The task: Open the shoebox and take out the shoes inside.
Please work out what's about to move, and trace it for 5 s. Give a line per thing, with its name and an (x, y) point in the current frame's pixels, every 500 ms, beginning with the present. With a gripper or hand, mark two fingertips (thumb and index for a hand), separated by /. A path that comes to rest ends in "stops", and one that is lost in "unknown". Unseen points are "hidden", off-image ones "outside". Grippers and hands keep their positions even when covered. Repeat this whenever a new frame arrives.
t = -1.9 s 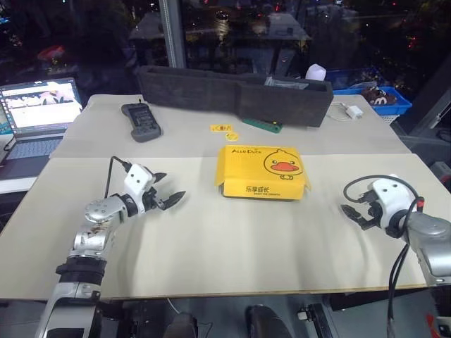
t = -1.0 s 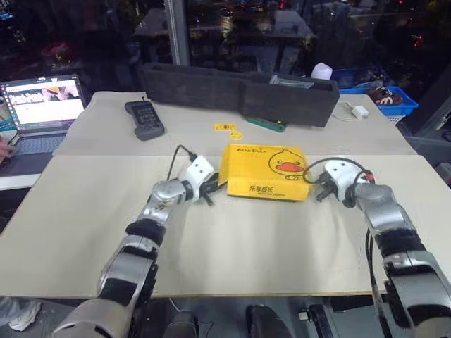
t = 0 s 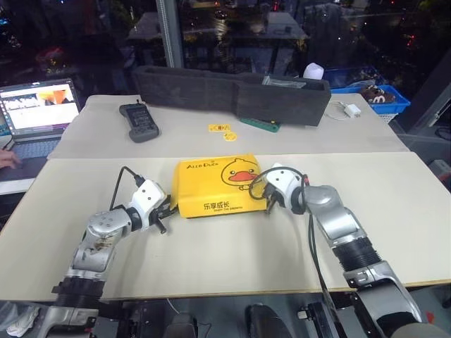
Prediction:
left gripper: (180, 207)/(175, 196) (156, 202)/(151, 195) (147, 214)/(141, 208) (153, 226)/(146, 219) (159, 230)/(153, 223) (164, 230)/(158, 223) (171, 228)/(165, 221) stops
right gripper: (260, 194)/(261, 186) (283, 203)/(285, 199) (267, 225)/(269, 222) (241, 241)/(243, 238) (237, 226)/(240, 222) (233, 197)/(237, 191) (215, 109)/(220, 104) (194, 150)/(197, 142) (215, 192)/(216, 179) (215, 196)/(214, 181) (214, 192)/(211, 178)
human hand: (14, 168)/(22, 162) (27, 173)/(34, 164) (29, 172)/(35, 164) (31, 170)/(37, 163) (33, 168)/(38, 163) (32, 169)/(36, 163) (30, 171)/(34, 165) (27, 171)/(31, 165) (27, 171)/(31, 165) (29, 173)/(32, 167) (9, 159)/(18, 154)

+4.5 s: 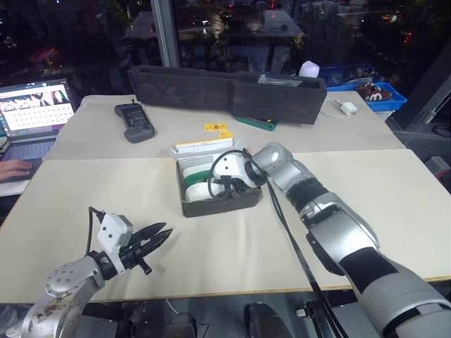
yellow duck shoebox: (218, 182) (216, 180) (216, 180) (216, 180) (216, 180) (216, 180) (217, 180) (221, 180) (226, 174) stops
green shoe with white sole: (221, 190) (217, 187) (214, 180) (208, 155) (296, 149) (322, 160) (314, 174) (317, 175) (318, 175) (318, 175) (312, 173)
green shoe with white sole: (215, 174) (214, 170) (214, 172) (214, 173) (214, 173) (214, 173) (214, 173) (218, 173) (223, 169) stops
left gripper: (173, 229)/(166, 223) (173, 227)/(166, 220) (172, 226)/(166, 220) (175, 223)/(168, 218) (178, 221)/(171, 215) (179, 218)/(173, 212) (179, 217)/(172, 211) (178, 219)/(171, 214) (175, 221)/(169, 216) stops
right gripper: (215, 196)/(214, 181) (214, 192)/(211, 178) (209, 184)/(214, 180) (202, 156)/(211, 144) (292, 151)/(299, 145) (319, 160)/(325, 155) (294, 172)/(302, 167) (227, 175)/(231, 168) (225, 172)/(228, 163) (237, 163)/(241, 156) (234, 166)/(239, 158)
human hand: (29, 173)/(32, 167) (9, 159)/(18, 154) (7, 159)/(17, 154) (11, 176)/(18, 168) (7, 176)/(18, 167) (7, 178)/(20, 167) (4, 179)/(15, 164) outside outside outside outside

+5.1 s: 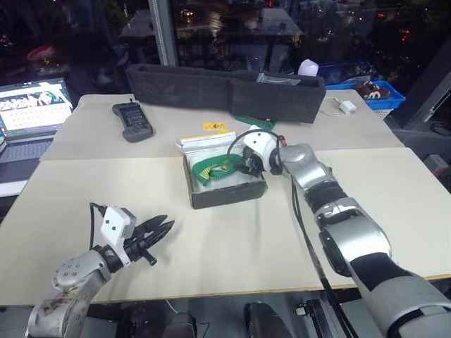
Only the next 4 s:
yellow duck shoebox: (223, 173) (215, 173) (212, 175) (211, 177) (210, 179) (210, 180) (210, 180) (210, 180) (216, 181)
green shoe with white sole: (310, 173) (303, 171) (303, 171) (310, 173) (316, 174) (318, 175) (318, 175) (315, 175) (323, 177)
green shoe with white sole: (221, 168) (213, 170) (222, 170) (253, 172) (284, 174) (295, 186) (297, 187) (297, 187) (305, 191)
left gripper: (175, 220)/(168, 215) (174, 220)/(167, 215) (175, 221)/(168, 216) (177, 222)/(170, 217) (179, 224)/(172, 218) (182, 224)/(175, 219) (185, 224)/(178, 219) (135, 200)/(126, 198) (101, 197)/(91, 199)
right gripper: (233, 167)/(238, 159) (228, 166)/(233, 158) (241, 167)/(245, 160) (273, 175)/(277, 170) (305, 184)/(309, 180) (317, 196)/(320, 192) (319, 194)/(322, 190) (324, 188)/(344, 178) (343, 194)/(359, 192)

